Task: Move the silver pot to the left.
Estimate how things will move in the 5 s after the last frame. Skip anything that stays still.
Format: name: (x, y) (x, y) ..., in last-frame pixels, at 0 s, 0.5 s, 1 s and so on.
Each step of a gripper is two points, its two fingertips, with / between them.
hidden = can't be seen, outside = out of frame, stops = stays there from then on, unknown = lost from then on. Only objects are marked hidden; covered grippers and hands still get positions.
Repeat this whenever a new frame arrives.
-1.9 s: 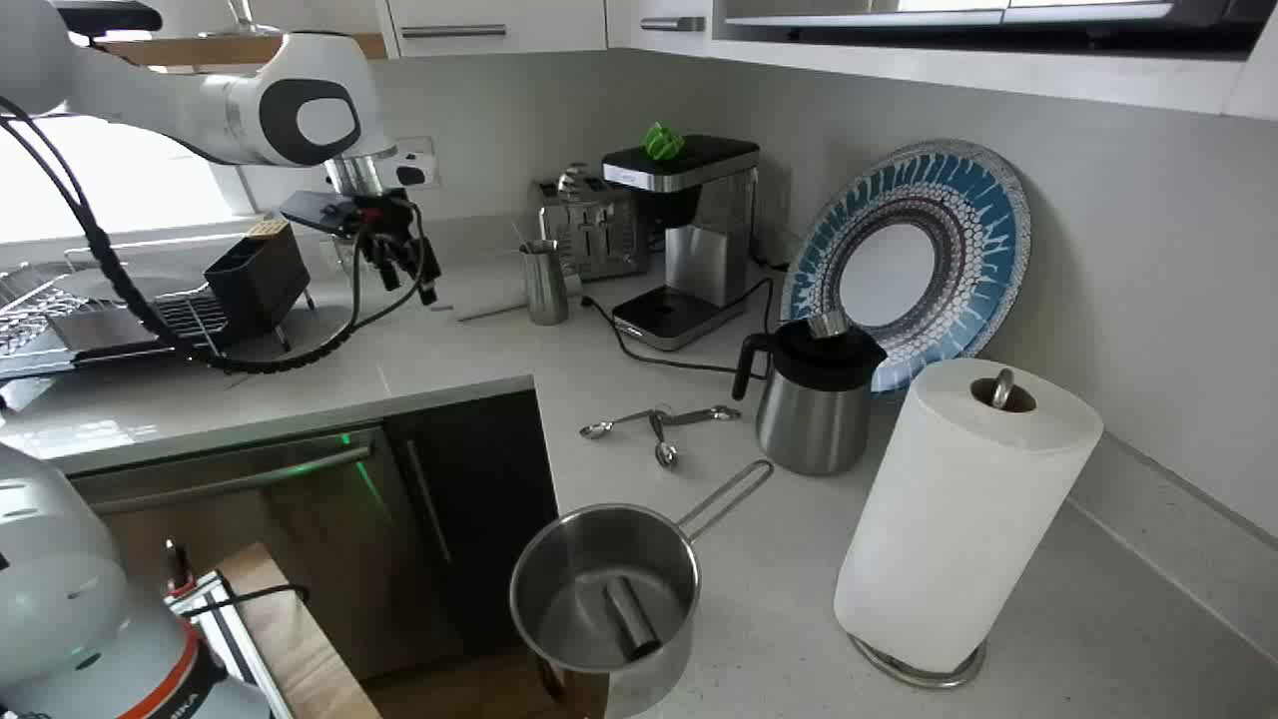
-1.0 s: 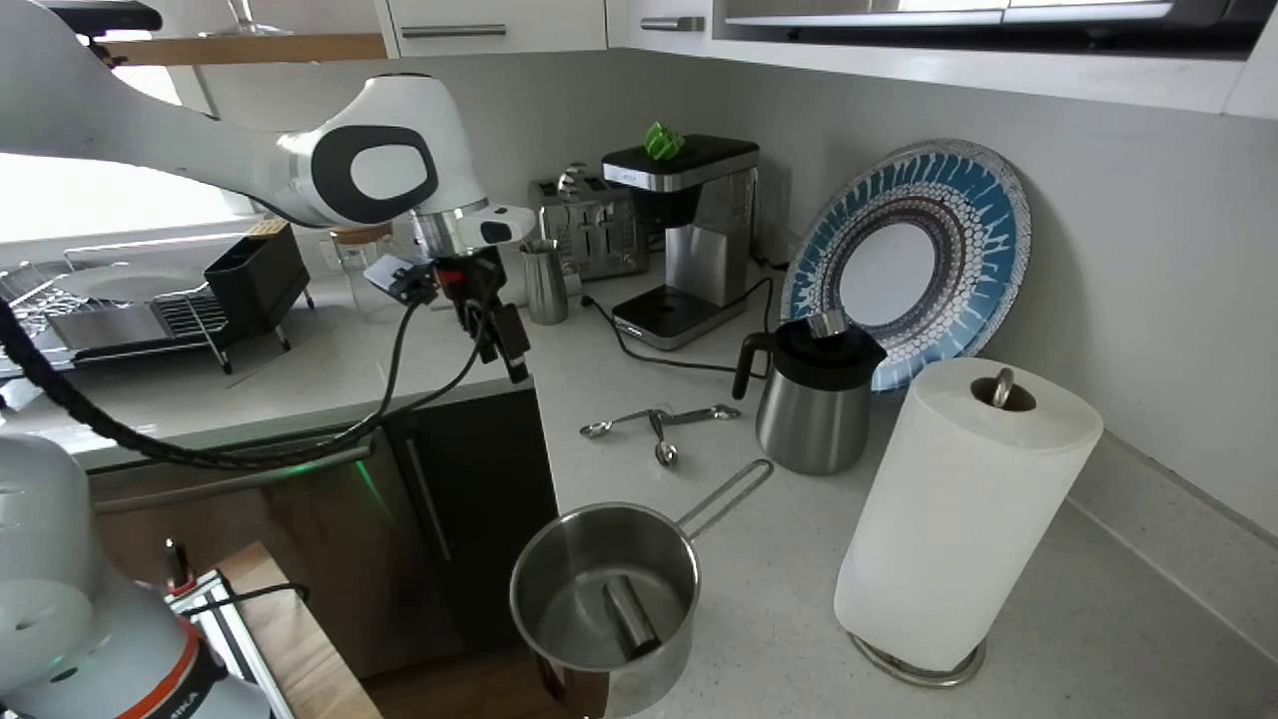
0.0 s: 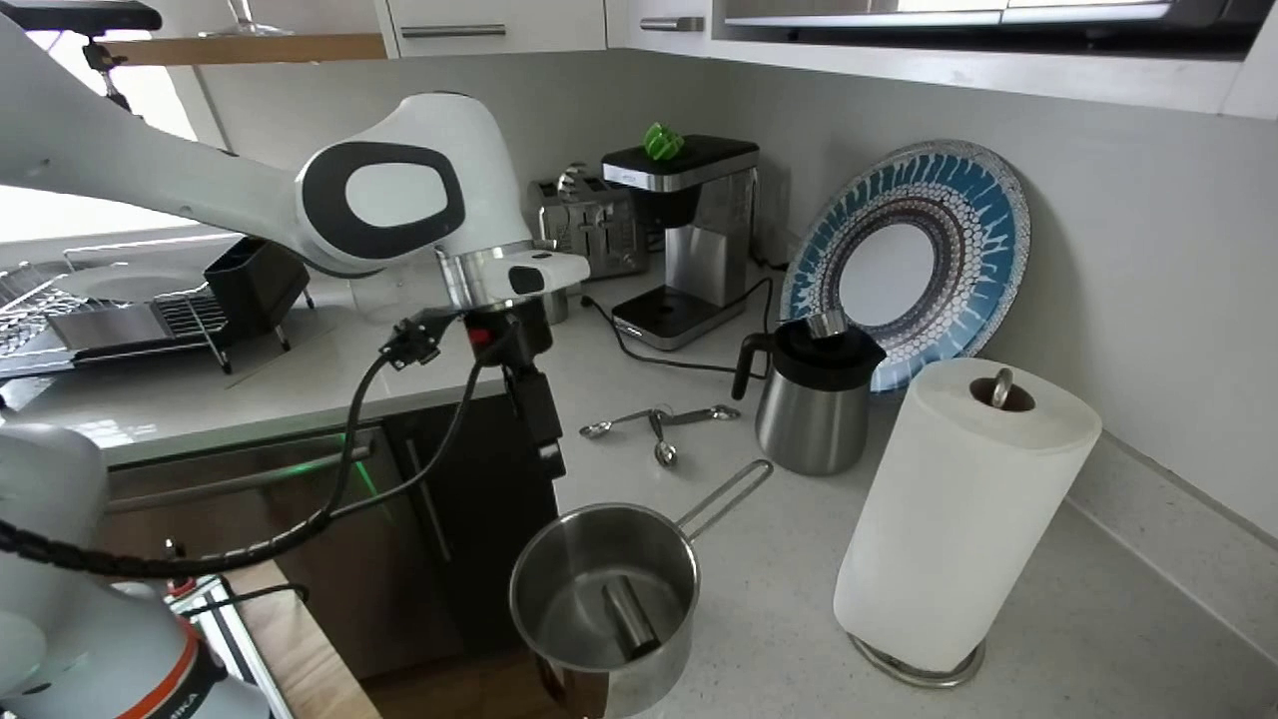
silver pot: (611, 601) (611, 601) (611, 601) (611, 601) (611, 601) (623, 588) (657, 574) (679, 533) (672, 454) (653, 383) (616, 347)
small metal cylinder: (629, 617) (629, 617) (629, 617) (629, 617) (629, 617) (632, 602) (663, 588) (676, 560) hidden hidden hidden
gripper: (557, 474)/(540, 448) (572, 506)/(550, 475) (592, 519)/(564, 493) (599, 531)/(565, 505) (602, 545)/(562, 519) (607, 548)/(585, 533) (619, 541)/(618, 539) (636, 526)/(634, 525) (625, 452)/(623, 452) (613, 415)/(611, 415) (591, 391)/(589, 392)

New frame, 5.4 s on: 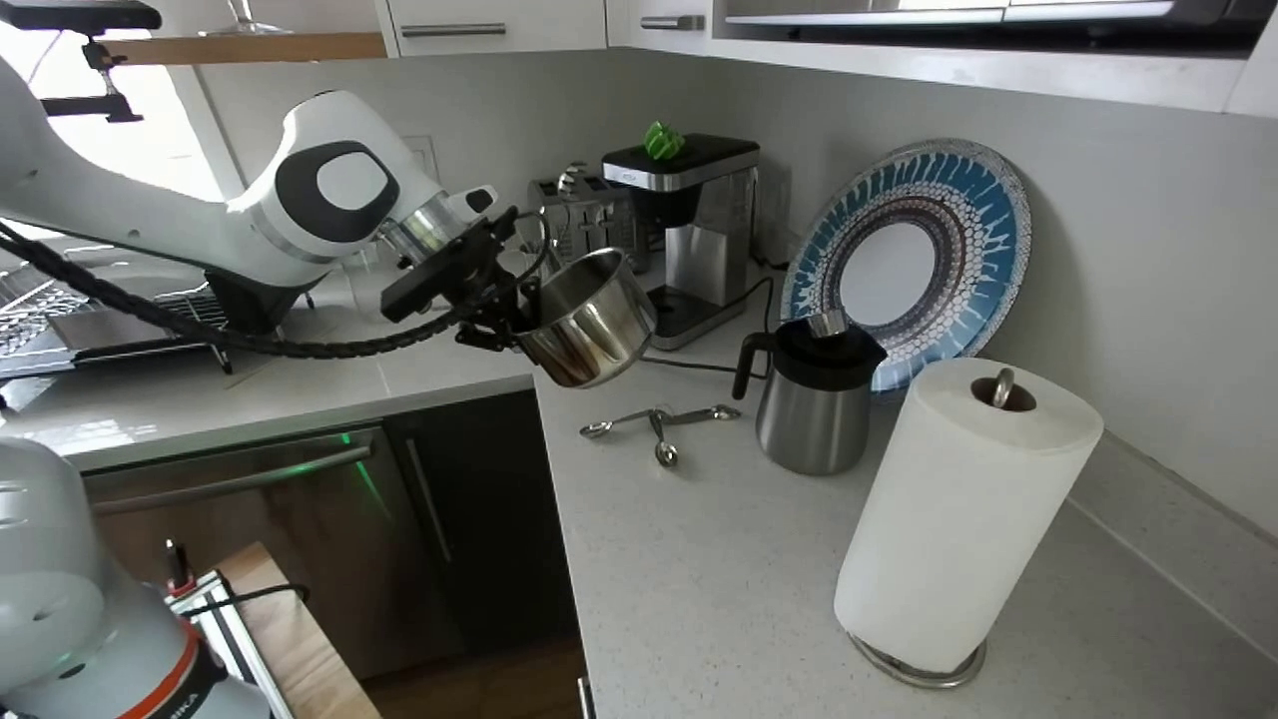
silver pot: (587, 318) (609, 301) (599, 299) (544, 314) (525, 316) (518, 314) (518, 312) (519, 311) (520, 310) (529, 316) (537, 322)
gripper: (544, 359)/(542, 360) (578, 351)/(577, 353) (565, 342)/(564, 343) (522, 355)/(521, 356) (505, 338)/(505, 339) (504, 350)/(504, 351) (480, 354)/(480, 356) (488, 349)/(487, 350) (501, 343)/(500, 344) (508, 349)/(508, 349) (515, 351)/(515, 351)

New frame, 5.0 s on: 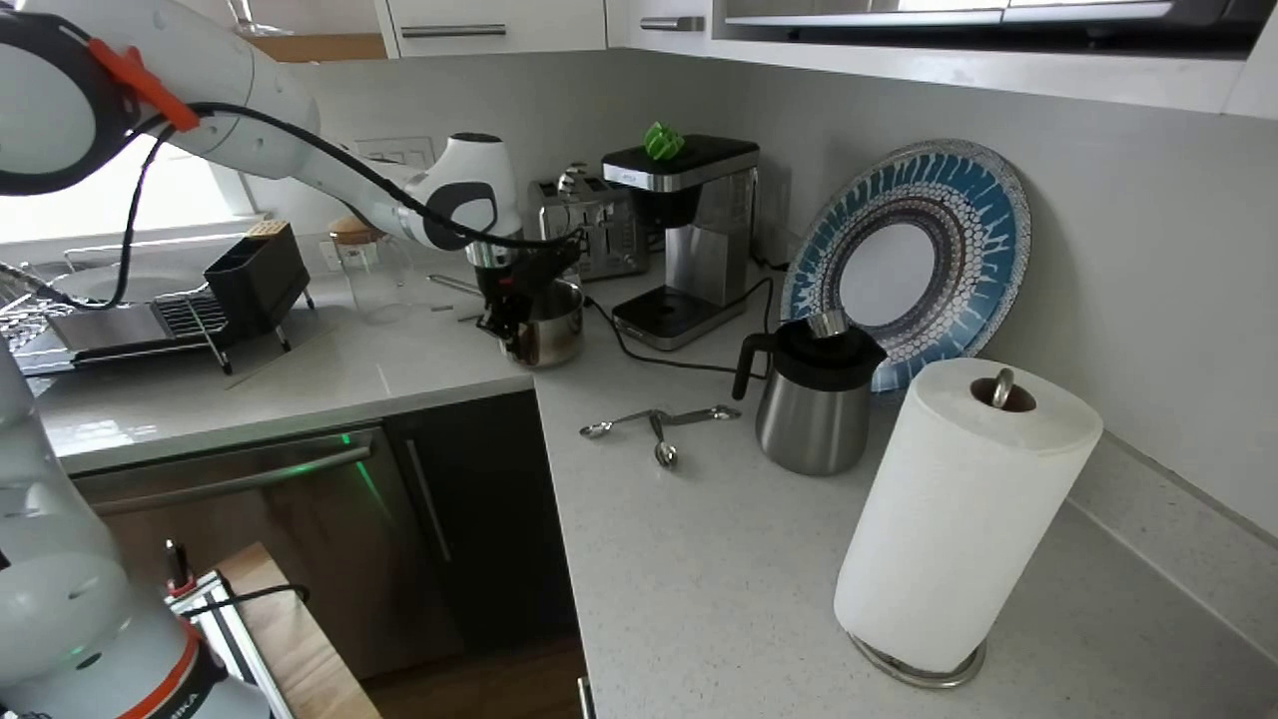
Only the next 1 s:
gripper: (515, 351)/(515, 351) (524, 335)/(513, 345) (518, 308)/(492, 335)

